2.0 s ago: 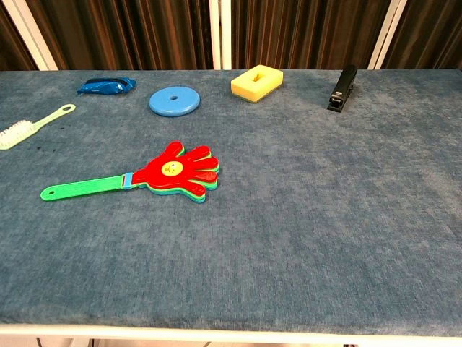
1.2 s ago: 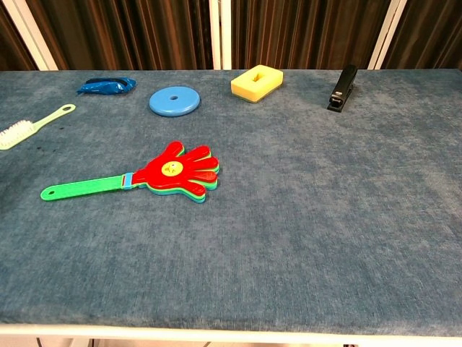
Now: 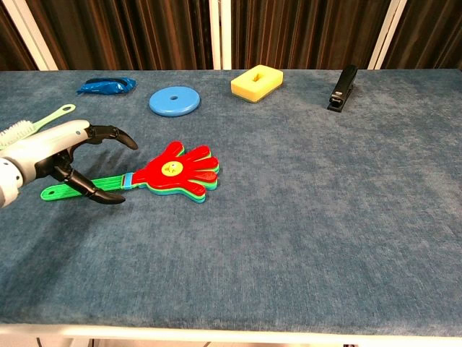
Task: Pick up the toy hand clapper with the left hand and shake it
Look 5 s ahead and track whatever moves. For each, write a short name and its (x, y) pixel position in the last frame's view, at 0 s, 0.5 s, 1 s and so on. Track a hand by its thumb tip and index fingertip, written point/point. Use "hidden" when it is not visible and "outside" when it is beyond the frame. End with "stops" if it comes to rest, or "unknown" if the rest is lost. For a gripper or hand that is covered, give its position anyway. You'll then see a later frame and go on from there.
toy hand clapper: (150, 175) (150, 175) (151, 171) (151, 171) (151, 171) (151, 171) (151, 170) (152, 166) (166, 129) (159, 90) (94, 35)
left robot hand: (124, 200)/(136, 148) (128, 192)/(134, 147) (122, 179)/(131, 146) (124, 176)/(133, 152) (117, 175)/(128, 151) (122, 180)/(134, 157) (127, 178)/(136, 158) (129, 174)/(134, 155) (137, 139)/(138, 119) (131, 106)/(131, 85) (107, 67)/(100, 45)

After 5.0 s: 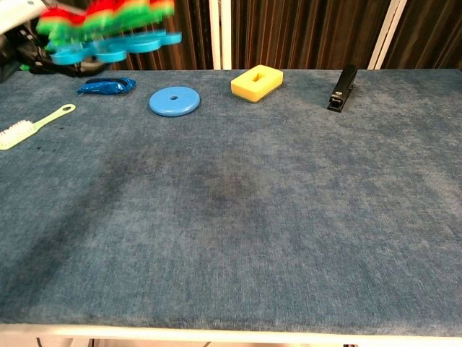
toy hand clapper: (94, 35) hidden hidden (71, 79) (37, 20) (3, 38) (25, 36) (69, 72) (23, 25) (10, 11) (72, 84)
left robot hand: (107, 67)/(100, 45) (76, 11)/(64, 1) (69, 8)/(54, 0) (58, 71)/(56, 46) (57, 51)/(46, 23) (31, 2)/(25, 0) (56, 27)/(48, 15) (59, 82)/(65, 54) (40, 19)/(40, 12) (55, 10)/(42, 0) (50, 91)/(68, 61)

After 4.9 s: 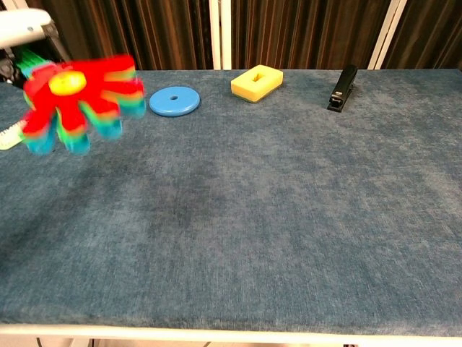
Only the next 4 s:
toy hand clapper: (71, 89) (75, 67) (17, 27) (50, 54) (82, 96) (110, 140) (126, 167) (130, 177) (130, 178)
left robot hand: (49, 93)/(69, 64) (51, 81)/(67, 50) (33, 16)/(38, 9) (35, 57)/(48, 32) (49, 92)/(70, 68) (77, 140)/(90, 118) (82, 158)/(104, 106) outside outside

